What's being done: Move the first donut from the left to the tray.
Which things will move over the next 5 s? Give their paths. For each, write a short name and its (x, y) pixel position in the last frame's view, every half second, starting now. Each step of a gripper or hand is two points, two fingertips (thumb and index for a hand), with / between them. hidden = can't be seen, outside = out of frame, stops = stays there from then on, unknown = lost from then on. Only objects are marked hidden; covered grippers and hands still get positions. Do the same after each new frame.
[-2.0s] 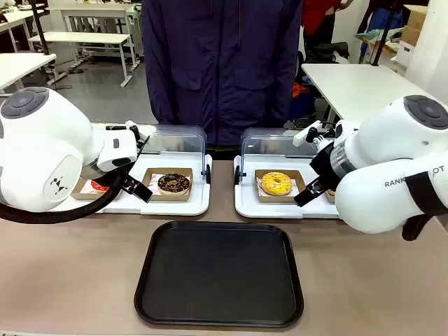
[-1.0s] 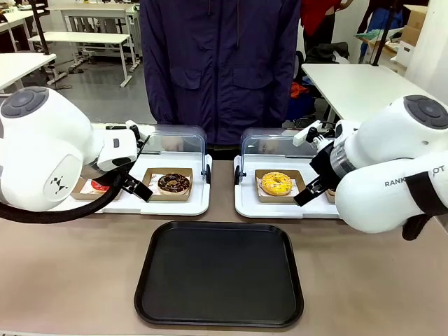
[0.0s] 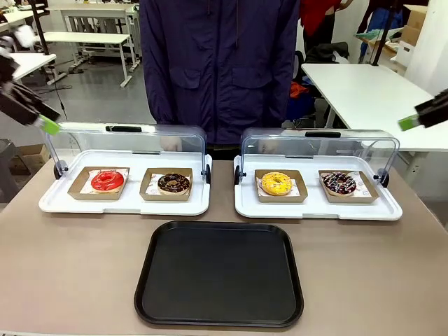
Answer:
hand on the left: (179, 150)/(172, 158) (180, 150)/(173, 158) (181, 150)/(174, 158) (181, 150)/(174, 158) (181, 150)/(174, 158) (181, 150)/(174, 158) (180, 150)/(173, 158) (181, 150)/(174, 158) (181, 150)/(174, 158) (175, 140)/(171, 149) (113, 89)/(110, 102)
robot's left gripper: (59, 134)/(60, 119) (10, 117)/(19, 103) (4, 122)/(13, 107) (2, 126)/(11, 111) stops
robot's right gripper: (414, 113)/(399, 126) (435, 113)/(427, 125) (436, 113)/(431, 124) stops

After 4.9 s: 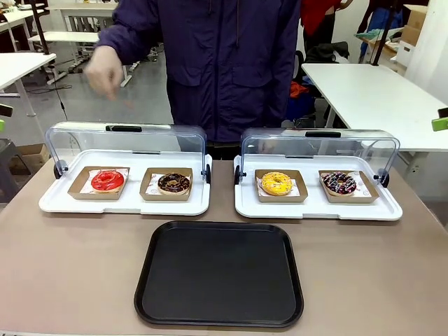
hand on the left: (116, 86)/(113, 99) (102, 99)/(98, 117) (94, 106)/(90, 127) stops
hand on the right: (260, 152)/(266, 160) (258, 151)/(263, 159) (253, 149)/(258, 157) (247, 145)/(252, 154) (247, 145)/(252, 154) (252, 148)/(257, 156) (258, 150)/(263, 158) stops
robot's left gripper: (2, 128)/(11, 113) (2, 128)/(11, 113) (2, 128)/(11, 113) (9, 131)/(18, 115) (17, 155)/(33, 134) (41, 187)/(56, 162) (68, 199)/(79, 172) (77, 202)/(89, 175) (72, 203)/(84, 178) (68, 202)/(80, 178) (71, 202)/(80, 182)

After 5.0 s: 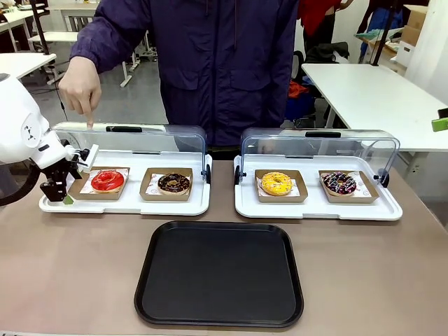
red glazed donut in paper box: (100, 183) (100, 183) (101, 179) (101, 178) (103, 170) (118, 161) (160, 189) (202, 217) (227, 238) (224, 247) (222, 257)
hand on the left: (93, 108)/(90, 127) (94, 108)/(90, 127) (95, 108)/(90, 127) (143, 103)/(139, 113) (178, 148)/(172, 157) stops
robot's left gripper: (71, 202)/(80, 182) (75, 200)/(81, 188) (78, 198)/(79, 196) (78, 194)/(78, 194) (78, 191)/(78, 190) (93, 183)/(93, 182) (97, 191)/(97, 190) (169, 221)/(169, 220) (203, 282)/(203, 281) (201, 291)/(201, 290) (198, 289)/(199, 288)

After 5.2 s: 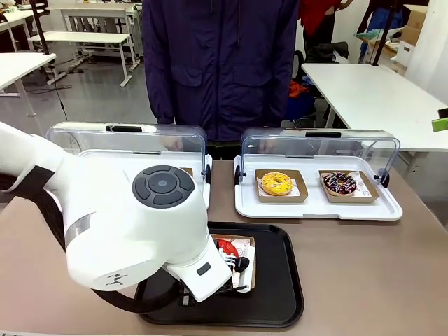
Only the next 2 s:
robot's left gripper: (198, 293)/(200, 284) (200, 297)/(203, 275) (199, 293)/(202, 255) (148, 248)/(156, 207) (158, 255)/(166, 214)

